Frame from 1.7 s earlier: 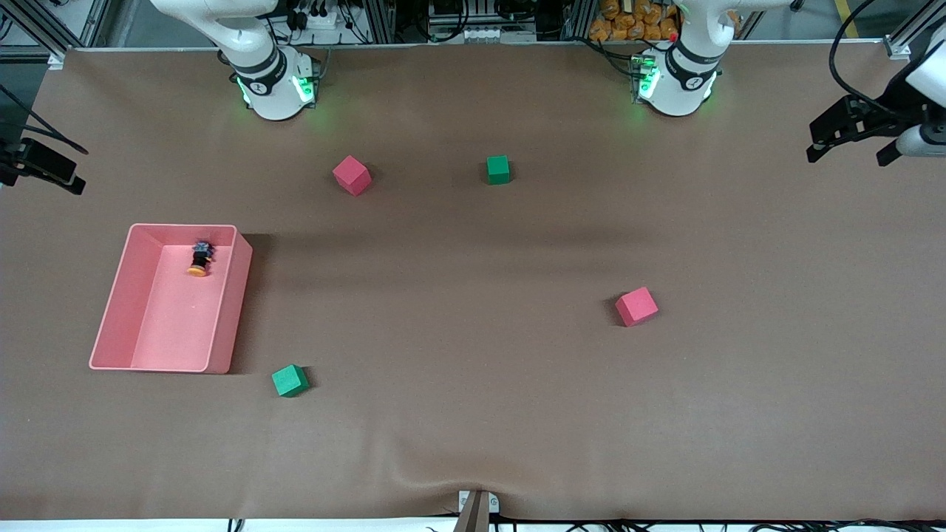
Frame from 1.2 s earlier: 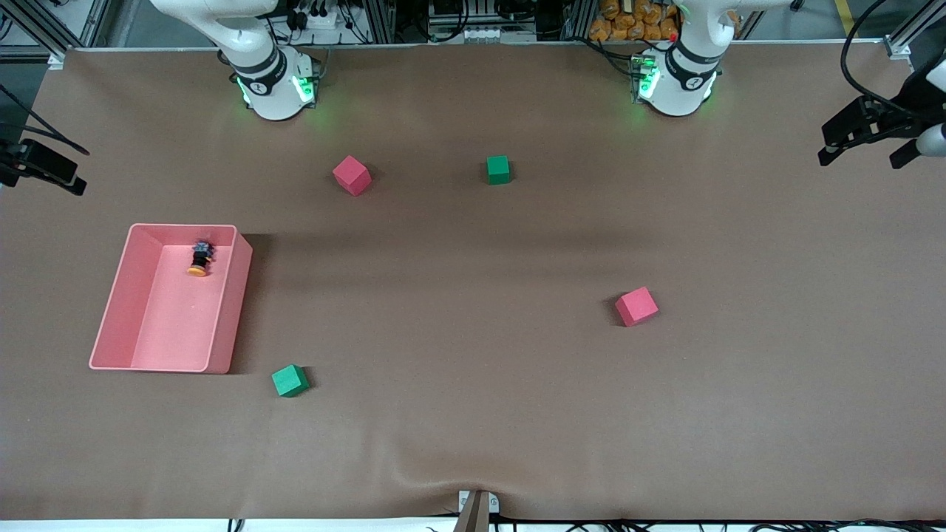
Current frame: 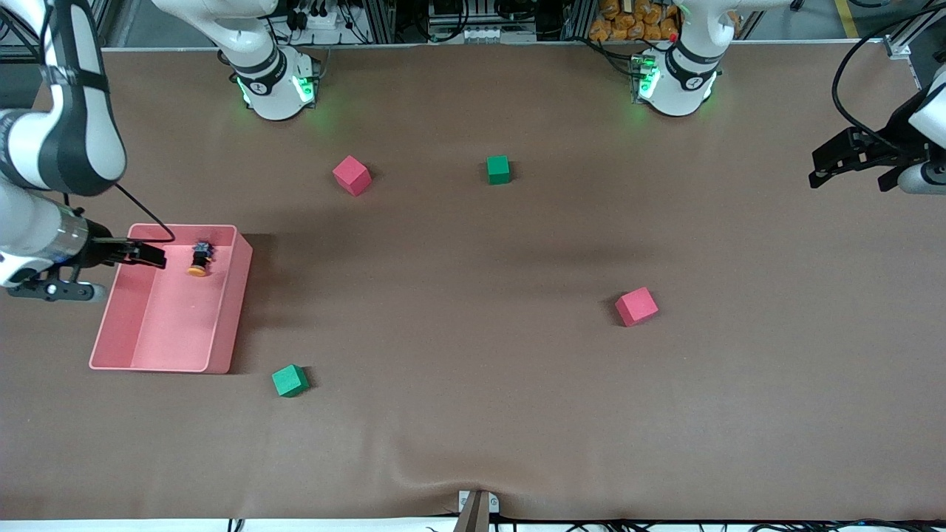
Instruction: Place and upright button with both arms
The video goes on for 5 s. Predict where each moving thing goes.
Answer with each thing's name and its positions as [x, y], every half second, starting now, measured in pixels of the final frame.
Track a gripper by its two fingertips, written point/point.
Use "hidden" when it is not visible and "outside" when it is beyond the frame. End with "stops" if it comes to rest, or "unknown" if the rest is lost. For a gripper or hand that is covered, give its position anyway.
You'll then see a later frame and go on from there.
robot's right gripper: [113, 260]/[160, 263] [143, 267]/[184, 269] [170, 262]/[208, 263] [158, 257]/[195, 256] [171, 259]/[207, 258] [174, 261]/[211, 259] [172, 268]/[209, 265] [172, 267]/[209, 265] [177, 259]/[213, 256] [184, 249]/[219, 247] [190, 245]/[225, 243]

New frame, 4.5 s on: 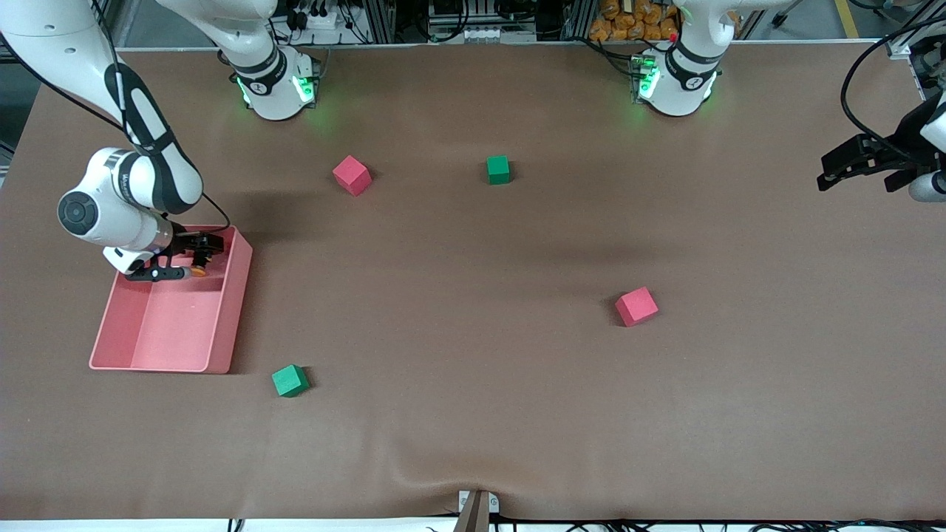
black button with orange cap: [200, 257] [202, 256] [202, 256] [201, 257] [200, 260] [198, 263] hidden hidden hidden hidden [512, 269]
robot's left gripper: [822, 186]/[885, 186] [823, 186]/[885, 186] [822, 187]/[885, 187] [817, 191]/[879, 191] [815, 194]/[877, 195] [816, 195]/[878, 195] [816, 195]/[878, 196] [817, 196]/[879, 196] [813, 203]/[874, 204] [803, 212]/[864, 214] [805, 212]/[865, 214]
robot's right gripper: [184, 249]/[219, 247] [190, 245]/[225, 243] [193, 251]/[228, 248] [192, 255]/[227, 252] [202, 254]/[218, 253] [192, 267]/[209, 265] [161, 292]/[180, 288] [253, 298]/[272, 289] [376, 272]/[392, 263] [476, 256]/[493, 249] [505, 272]/[521, 266]

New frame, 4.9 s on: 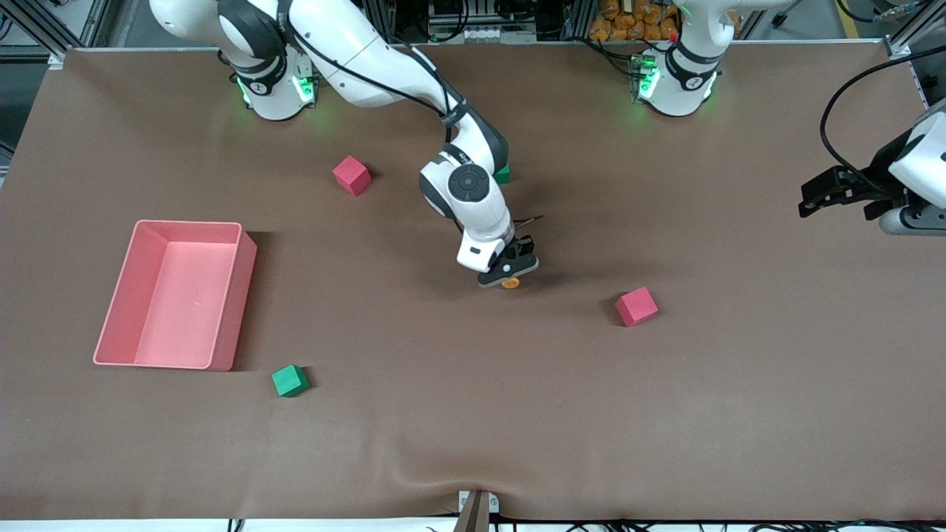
robot's left gripper: [804, 212]/[865, 214] [805, 212]/[865, 214] [783, 214]/[844, 218] [733, 226]/[789, 234] [630, 238]/[680, 246] [549, 255]/[592, 262] [509, 261]/[548, 264] [504, 258]/[538, 259] [501, 254]/[531, 254] [508, 253]/[525, 253] [504, 256]/[520, 257]
robot's right gripper: [503, 273]/[519, 267] [510, 264]/[529, 259] [487, 278]/[526, 269] [379, 306]/[424, 295] [251, 283]/[301, 272] [128, 254]/[180, 250] [81, 227]/[134, 222] [52, 180]/[112, 176] [52, 172]/[108, 175] [47, 170]/[104, 177] [37, 169]/[98, 178]

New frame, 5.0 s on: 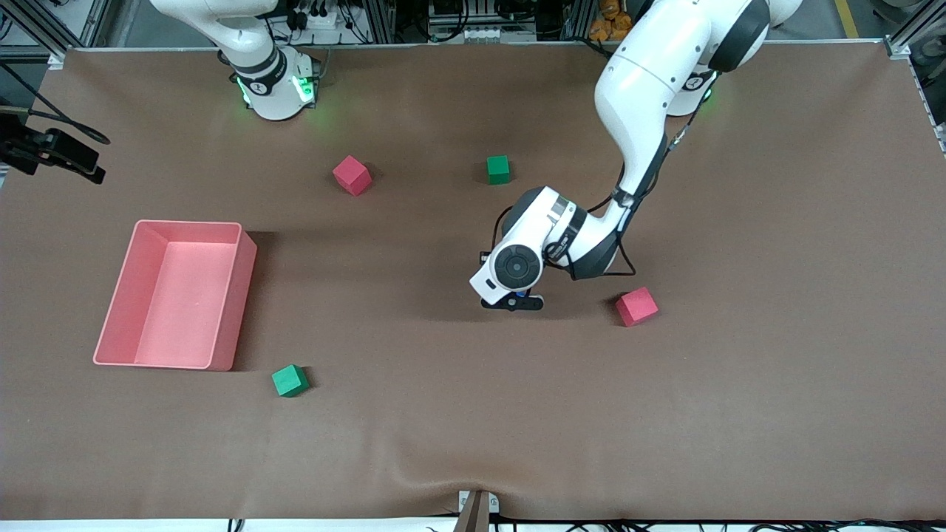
robot's left gripper: [503, 257]/[519, 257] [491, 284]/[508, 282] [475, 301]/[492, 296] [467, 305]/[484, 300] [466, 317]/[483, 313] [468, 321]/[485, 318] [462, 315]/[485, 310] [447, 301]/[484, 291] [427, 261]/[466, 245] [468, 254]/[515, 233] [628, 280]/[686, 264]

